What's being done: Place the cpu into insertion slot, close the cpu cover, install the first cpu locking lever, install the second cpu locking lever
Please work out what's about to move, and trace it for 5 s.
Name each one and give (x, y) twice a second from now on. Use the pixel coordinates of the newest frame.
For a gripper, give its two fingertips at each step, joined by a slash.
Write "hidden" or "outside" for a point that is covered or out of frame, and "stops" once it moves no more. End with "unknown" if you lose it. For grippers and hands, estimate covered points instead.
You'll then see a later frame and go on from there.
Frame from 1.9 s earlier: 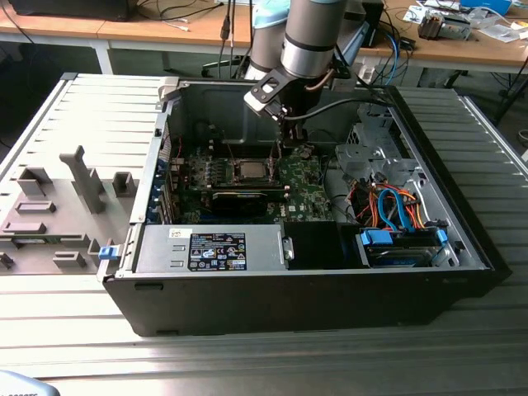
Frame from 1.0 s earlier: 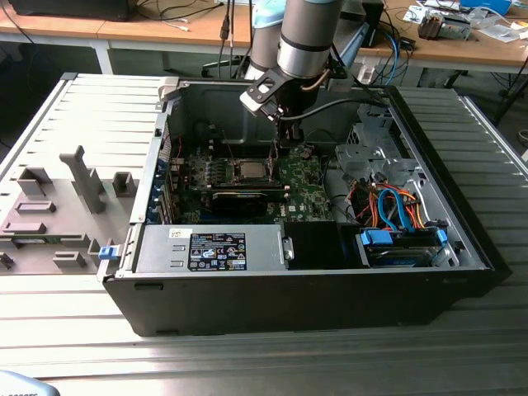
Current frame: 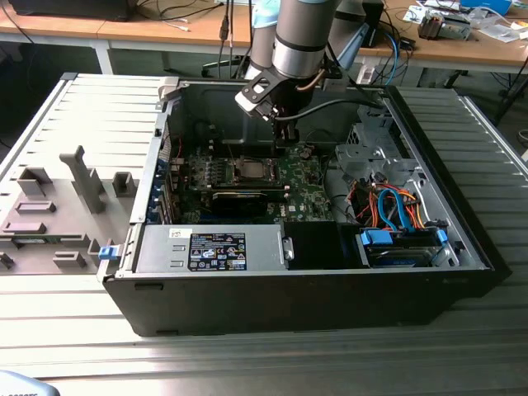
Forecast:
gripper: (278, 156)/(278, 155) (277, 156)/(277, 156) (275, 156)/(275, 156) (273, 156)/(273, 156) (272, 157)/(272, 157) (271, 157)/(271, 157) (270, 158)/(270, 158) stops

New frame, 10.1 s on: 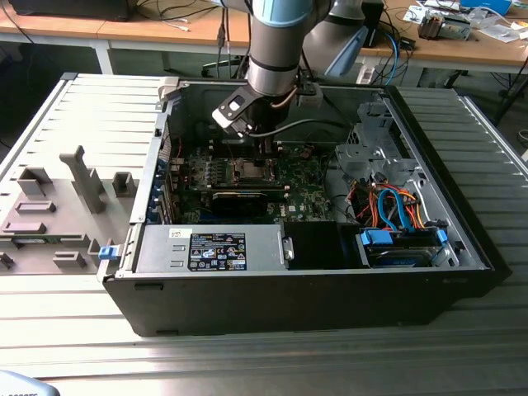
gripper: (260, 167)/(260, 167) (251, 167)/(251, 167) (246, 169)/(246, 169) (245, 170)/(245, 170) (247, 170)/(247, 170) (253, 170)/(253, 170) (257, 169)/(257, 169) (259, 168)/(259, 168) stops

